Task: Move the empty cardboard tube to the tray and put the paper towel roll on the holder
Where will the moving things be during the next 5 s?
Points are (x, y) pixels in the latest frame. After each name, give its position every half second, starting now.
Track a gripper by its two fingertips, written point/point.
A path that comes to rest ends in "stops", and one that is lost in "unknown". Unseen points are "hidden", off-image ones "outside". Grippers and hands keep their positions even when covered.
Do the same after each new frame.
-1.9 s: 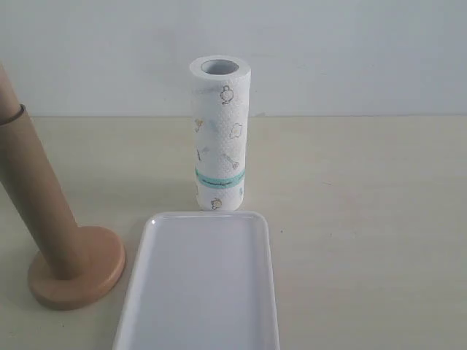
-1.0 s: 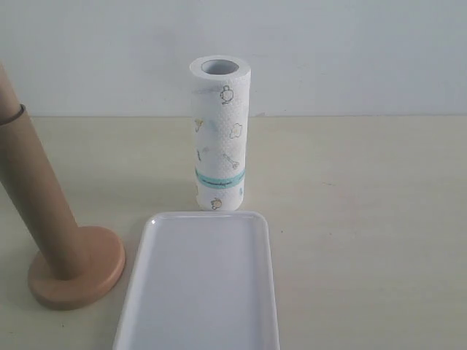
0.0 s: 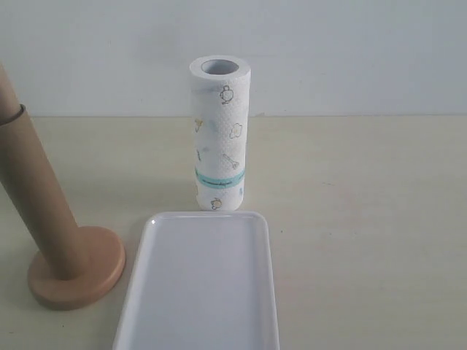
brown cardboard tube: (38, 193) (38, 193) (38, 193) (38, 193) (38, 193) (38, 193) (37, 183) (26, 138) (12, 71) (13, 47) (60, 146)
robot's left gripper: outside outside outside/(0, 195) outside outside/(34, 187) (8, 144)/(66, 150) (34, 139)/(68, 145) (23, 84)/(57, 91) outside outside outside

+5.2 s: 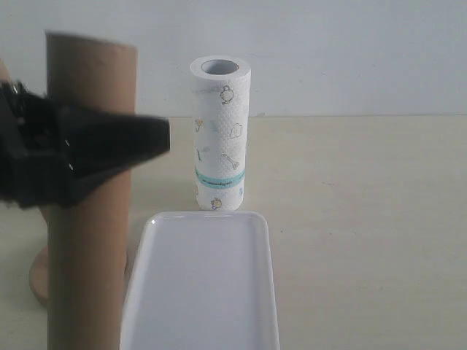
brown cardboard tube: (89, 208) (161, 237) (181, 248) (201, 259) (220, 263) (238, 267) (251, 269) (256, 272) stops
robot's left gripper: (132, 118)/(163, 126) (174, 175)/(211, 167) (188, 189)/(224, 179) (199, 214)/(233, 203) (198, 214)/(232, 203) (192, 214)/(236, 200) (199, 212)/(238, 200) (258, 100)/(262, 99) outside stops

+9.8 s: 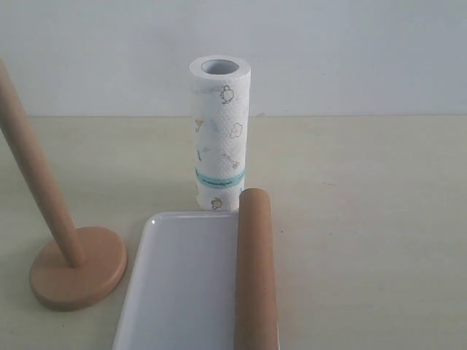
white printed paper towel roll: (220, 133) (220, 133) (220, 133) (220, 133) (220, 133) (220, 133) (220, 133) (219, 133) (218, 134) (221, 100) (166, 56)
robot's right gripper: outside outside outside (466, 114)/(466, 114) (340, 157)/(340, 157) (242, 166)/(283, 134) (220, 155)/(263, 126) (196, 132)/(237, 109) (189, 125)/(222, 110) (199, 105)/(234, 87) outside

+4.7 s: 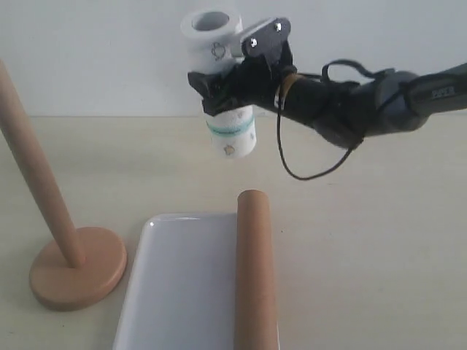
white printed paper towel roll: (222, 83) (138, 43) (69, 15) (21, 5) (3, 5) (2, 23) (10, 24) (17, 39) (27, 71) (35, 103) (35, 136)
wooden paper towel holder: (56, 212) (56, 212) (56, 212) (56, 212) (56, 212) (56, 212) (56, 212) (56, 212) (66, 203) (70, 195) (65, 193)
robot's right gripper: (189, 74)/(225, 53) outside outside outside outside outside outside outside outside outside outside/(13, 85)

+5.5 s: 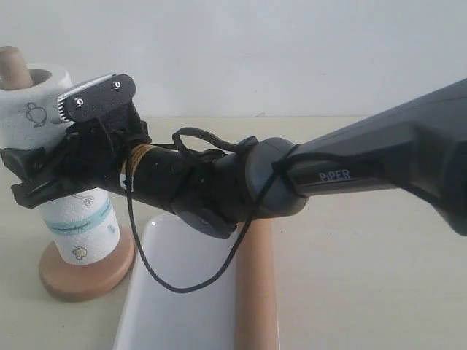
white printed paper towel roll: (58, 164) (71, 173) (68, 177) (63, 179) (61, 181) stops
robot's right gripper: (8, 154)/(66, 127) (27, 162)/(84, 139) (12, 158)/(87, 128) (22, 160)/(104, 129) (26, 210)/(110, 168) (115, 150)/(192, 111) (238, 69)/(245, 67) (271, 50)/(278, 47) (461, 28)/outside outside outside

